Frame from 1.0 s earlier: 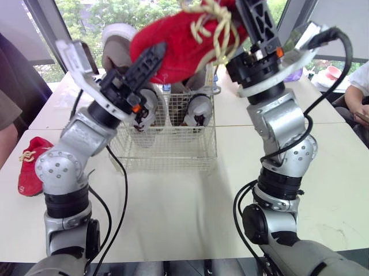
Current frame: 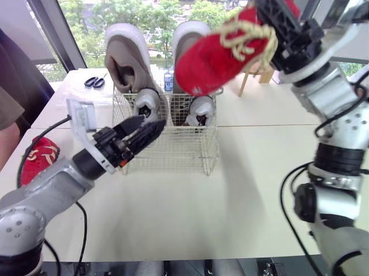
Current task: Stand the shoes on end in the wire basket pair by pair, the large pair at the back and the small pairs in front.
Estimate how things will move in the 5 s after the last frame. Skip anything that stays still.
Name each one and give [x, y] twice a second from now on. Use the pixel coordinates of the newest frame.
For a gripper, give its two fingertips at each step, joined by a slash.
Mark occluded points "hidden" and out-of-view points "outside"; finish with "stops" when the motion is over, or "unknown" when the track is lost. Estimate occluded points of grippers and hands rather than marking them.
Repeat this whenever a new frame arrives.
red shoe with yellow laces: [234, 49] [224, 80] [214, 110] [204, 140] stops
red shoe with yellow laces: [39, 164] [39, 164] [39, 164] [39, 164] [39, 164] [39, 164] [41, 141] [55, 101] [94, 97] [125, 106] [135, 125]
left gripper: [144, 117]/[165, 121] [126, 124]/[149, 128] [108, 131]/[132, 135] [91, 139]/[115, 142] [73, 141]/[93, 143] [56, 143]/[71, 143] [42, 119]/[55, 119] [43, 74]/[55, 69] [79, 71]/[90, 63] [118, 84]/[128, 77] [132, 112]/[145, 106]
right gripper: [253, 5]/[260, 0] [235, 30]/[241, 39] [217, 56]/[222, 78] [199, 82]/[203, 117] [197, 88]/[201, 124] [195, 95]/[199, 132] [196, 98]/[200, 134] [200, 101]/[204, 132] [201, 105]/[205, 133] [205, 107]/[208, 134] [208, 107]/[209, 133]

